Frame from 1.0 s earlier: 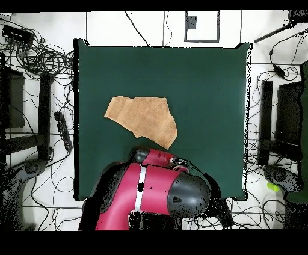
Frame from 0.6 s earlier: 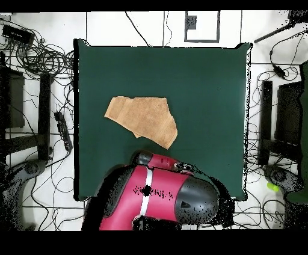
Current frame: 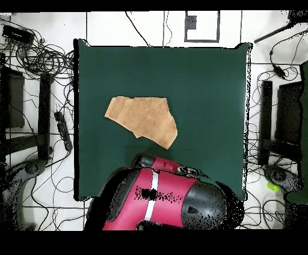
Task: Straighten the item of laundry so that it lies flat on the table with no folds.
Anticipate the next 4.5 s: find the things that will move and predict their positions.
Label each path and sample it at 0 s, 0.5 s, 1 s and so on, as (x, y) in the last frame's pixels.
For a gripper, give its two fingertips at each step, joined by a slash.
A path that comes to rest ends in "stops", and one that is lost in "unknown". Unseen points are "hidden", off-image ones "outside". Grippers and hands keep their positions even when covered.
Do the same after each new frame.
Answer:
gripper: (128, 205)/(137, 206) (128, 207)/(137, 208) (128, 211)/(137, 212) (130, 204)/(139, 205) (137, 179)/(145, 181) (133, 178)/(142, 179) (130, 172)/(139, 174) (132, 162)/(140, 163) (132, 158)/(140, 158) (131, 156)/(139, 156)

